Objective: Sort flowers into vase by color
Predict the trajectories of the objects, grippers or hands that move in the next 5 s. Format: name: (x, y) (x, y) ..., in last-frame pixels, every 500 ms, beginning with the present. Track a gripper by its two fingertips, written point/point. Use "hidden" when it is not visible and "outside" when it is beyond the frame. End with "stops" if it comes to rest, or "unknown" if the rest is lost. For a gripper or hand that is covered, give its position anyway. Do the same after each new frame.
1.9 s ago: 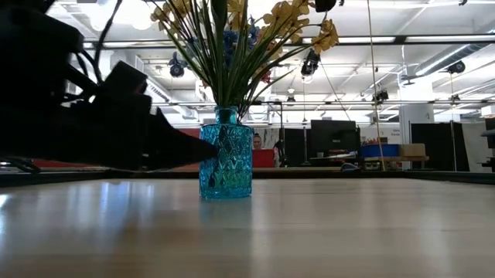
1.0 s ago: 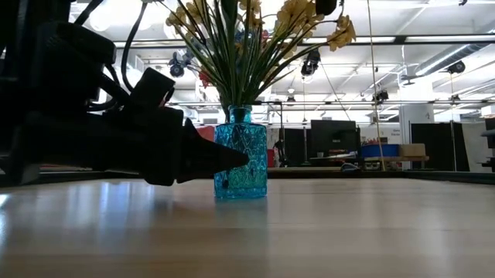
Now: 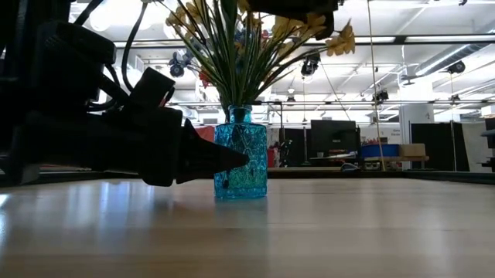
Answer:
robot's left gripper: (231, 158)/(244, 159) (230, 160)/(244, 160) (230, 160)/(244, 160) (230, 160)/(244, 160) (230, 160)/(244, 160) (229, 156)/(242, 155) (214, 133)/(223, 126) (139, 73)/(135, 53) outside outside outside
robot's right gripper: outside (241, 18)/(242, 19) outside/(248, 10) outside (247, 0)/(247, 1) outside outside outside outside outside outside

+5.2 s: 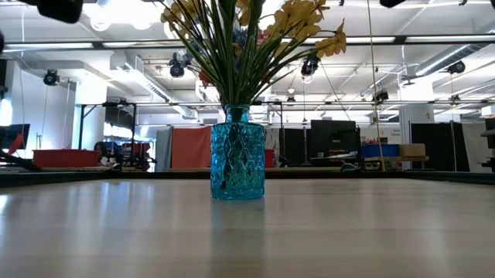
robot's left gripper: outside (64, 5)/(64, 5) (78, 33)/(78, 33) (79, 43)/(79, 43) (85, 48)/(85, 48) stops
robot's right gripper: outside outside outside/(397, 6) (411, 38)/(393, 50) (400, 69)/(386, 75) stops

